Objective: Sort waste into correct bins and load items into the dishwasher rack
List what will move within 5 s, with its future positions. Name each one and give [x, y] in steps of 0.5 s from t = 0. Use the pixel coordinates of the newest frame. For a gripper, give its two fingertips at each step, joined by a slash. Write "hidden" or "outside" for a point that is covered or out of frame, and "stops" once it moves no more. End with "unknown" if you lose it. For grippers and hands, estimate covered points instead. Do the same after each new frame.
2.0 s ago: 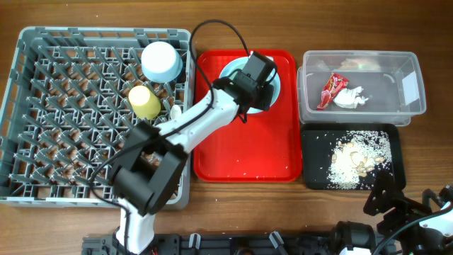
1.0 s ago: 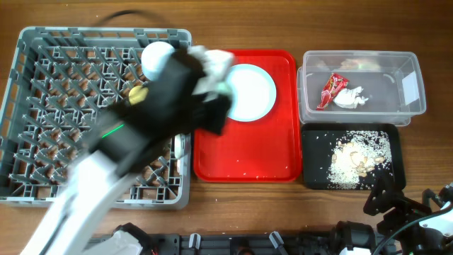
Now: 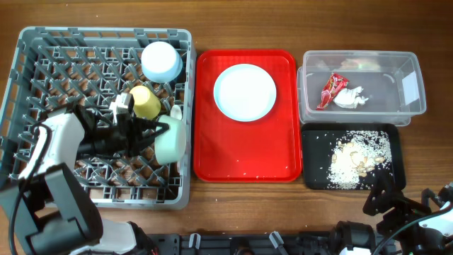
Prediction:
pale green bowl: [171, 140] [151, 157] [152, 159] [152, 161] [151, 161] [148, 159] [148, 159] [149, 159] [149, 159] [156, 158] [157, 157]
grey dishwasher rack: [97, 117] [96, 118] [96, 118] [96, 118] [96, 118] [96, 118] [96, 118] [96, 118] [96, 118] [90, 130] [89, 132]
light blue cup: [161, 62] [163, 67] [163, 67] [163, 67] [163, 67] [163, 67] [163, 67] [163, 67] [163, 67] [147, 67] [144, 67]
yellow cup: [144, 102] [142, 107] [142, 107] [142, 107] [142, 107] [142, 107] [142, 107] [142, 107] [142, 107] [136, 110] [135, 110]
robot's left gripper: [167, 126]/[167, 126] [142, 139]/[142, 137] [117, 132]/[125, 114] [129, 145]/[157, 138] [164, 165]/[164, 165] [126, 141]/[128, 140] [174, 134]/[182, 132] [171, 139]/[184, 137] [176, 140]/[180, 139] [180, 131]/[186, 130] [167, 98]/[177, 95]

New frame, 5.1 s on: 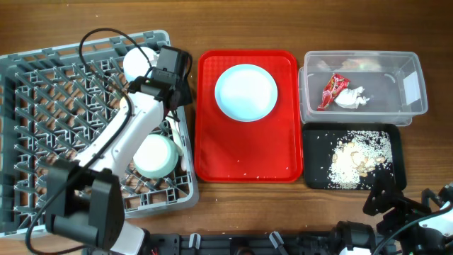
pale green bowl: [156, 157] [155, 156] [154, 152] [156, 148] [156, 146] [154, 146] [153, 146] [151, 147] [151, 147] [154, 146] [158, 145]
grey dishwasher rack: [89, 132] [90, 130] [94, 121] [98, 111] [101, 107] [101, 108] [100, 108] stops
light blue cup: [144, 67] [145, 66] [153, 62] [165, 58] [171, 57] [170, 57] [170, 58] [169, 58] [169, 58] [166, 57] [163, 56]
yellow cup: [135, 110] [136, 109] [139, 104] [147, 98] stops
white plastic spoon: [175, 131] [175, 130] [176, 128] [179, 125] [181, 124] [180, 125] [179, 126] [178, 126] [178, 126] [179, 124] [180, 122]
robot's left gripper: [170, 95]/[178, 93] [178, 98]/[181, 97] [182, 96]/[183, 96] [193, 95]/[194, 96] [193, 93]/[195, 93] [190, 94]/[193, 94] [165, 74]/[178, 72] [172, 113]/[185, 112] [185, 112]/[190, 111] [189, 105]/[189, 105] [188, 103]/[190, 103]

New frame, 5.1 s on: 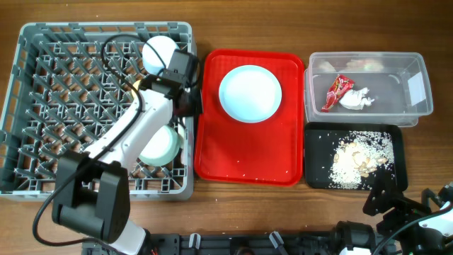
light blue plate: [250, 94] [250, 94] [250, 94] [250, 94] [249, 94] [238, 92] [193, 84] [159, 75] [169, 68] [168, 69] [172, 73]
robot's left gripper: [185, 109]/[191, 109] [174, 81]/[183, 80] [144, 85]/[156, 80] [261, 85]/[271, 86] [275, 103]/[284, 106] [273, 92]/[273, 92] [154, 57]/[154, 57] [160, 60]/[160, 60] [162, 50]/[162, 50] [162, 49]/[162, 49] [167, 47]/[167, 47]

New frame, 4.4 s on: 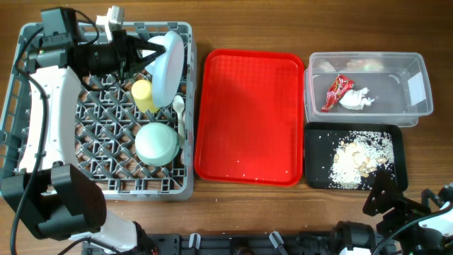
light blue plate: [168, 69] [171, 73] [175, 76] [177, 75] [180, 75] [183, 77] stops
robot's left gripper: [164, 50]/[164, 50] [168, 48]/[168, 48] [172, 53]/[173, 53] [174, 51]/[174, 51] [179, 51]/[179, 51] [170, 56]/[177, 43] [121, 78]/[139, 56] [94, 132]/[123, 103] stops
robot's right gripper: [380, 172]/[424, 191] [380, 172]/[424, 191] [380, 171]/[424, 191] [380, 172]/[424, 191] [380, 171]/[424, 190] [380, 172]/[424, 191] [380, 172]/[424, 191] [380, 172]/[424, 191] [380, 171]/[424, 190] [363, 121]/[417, 116] [310, 134]/[347, 124]

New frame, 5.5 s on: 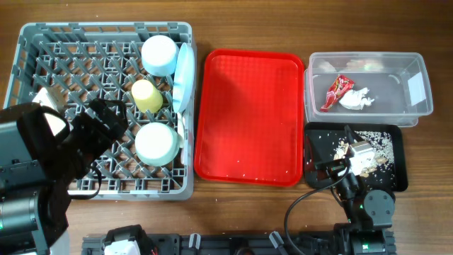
robot's left gripper: [94, 132]/[122, 104] [94, 133]/[122, 104] [115, 182]/[144, 164] [110, 124]/[141, 130] [121, 127]/[150, 128] [128, 131]/[155, 131] [113, 137]/[148, 133] [114, 135]/[153, 135] stops

